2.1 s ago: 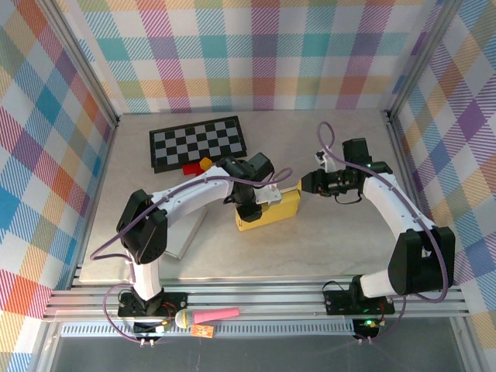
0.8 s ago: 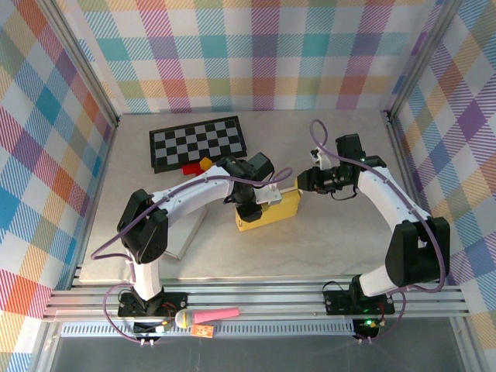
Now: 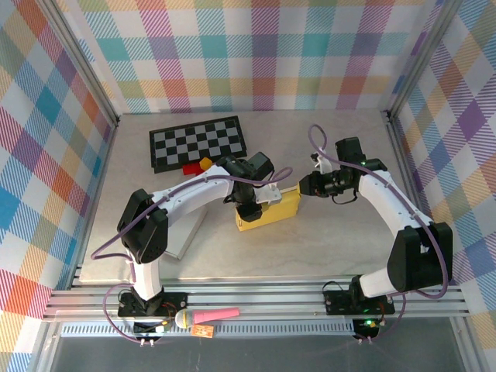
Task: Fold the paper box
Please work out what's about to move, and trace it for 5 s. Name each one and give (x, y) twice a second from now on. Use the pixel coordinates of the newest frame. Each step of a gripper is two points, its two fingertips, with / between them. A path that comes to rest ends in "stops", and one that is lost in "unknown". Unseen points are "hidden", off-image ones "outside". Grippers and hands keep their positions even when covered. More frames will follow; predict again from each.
robot's left gripper: (250, 209)/(253, 216) (250, 209)/(253, 216) (250, 208)/(253, 216) (248, 205)/(252, 214) (244, 196)/(253, 209) (237, 181)/(250, 193) (215, 188)/(227, 195) (222, 191)/(231, 197) (229, 193)/(232, 195) stops

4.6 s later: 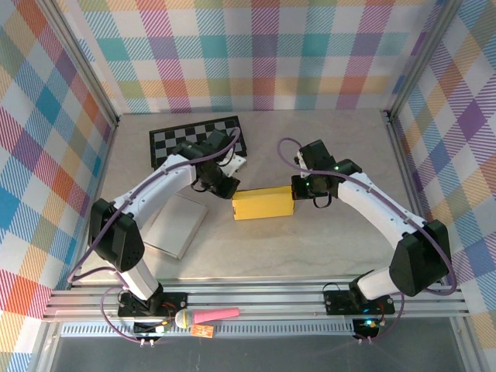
robot's right gripper: (295, 192)/(296, 192) (295, 191)/(296, 191) (295, 190)/(295, 190) (294, 189)/(295, 189) (294, 189)/(294, 189) (294, 188)/(294, 188) (292, 189)/(296, 189) (288, 180)/(304, 188) (289, 178)/(297, 193) (290, 187)/(294, 197) (290, 188)/(294, 198)

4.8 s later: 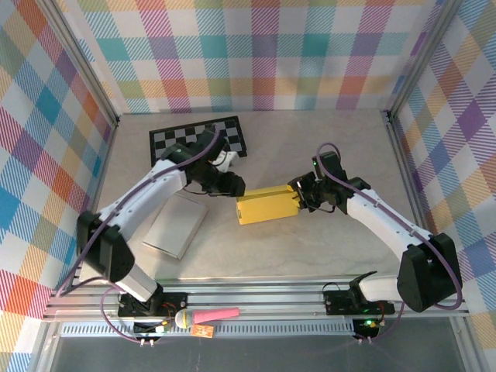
yellow paper box: (267, 205) (268, 205) (268, 205) (268, 205) (269, 206) (269, 206) (271, 207) (277, 217) (272, 226) stops
robot's left gripper: (230, 193)/(241, 194) (231, 194)/(240, 189) (232, 200)/(240, 195) (233, 203)/(239, 199) (236, 204)/(239, 202) (238, 205)/(240, 203) (239, 206)/(242, 205) (243, 222)/(246, 222) (242, 235)/(247, 235) (178, 189)/(204, 179) (126, 205)/(156, 193)
robot's right gripper: (290, 188)/(294, 198) (290, 189)/(294, 198) (290, 189)/(294, 198) (290, 190)/(294, 200) (290, 191)/(294, 202) (298, 186)/(303, 197) (300, 194)/(304, 203) (302, 198)/(308, 219) (303, 214)/(311, 233) (324, 181)/(347, 197) (341, 197)/(370, 204)

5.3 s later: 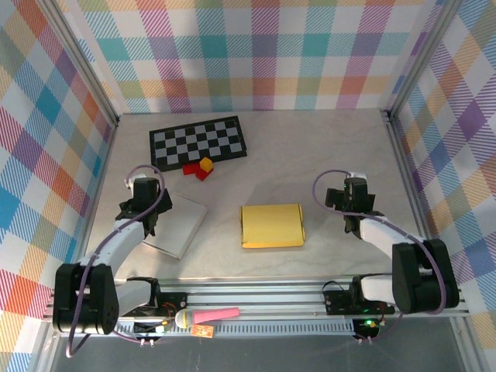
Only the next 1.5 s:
robot's left gripper: (132, 206)/(159, 197) (143, 194)/(169, 187) (146, 188)/(171, 183) (158, 188)/(183, 185)
robot's right gripper: (335, 193)/(362, 197) (330, 182)/(355, 184) (331, 178)/(357, 180) (331, 178)/(357, 180)

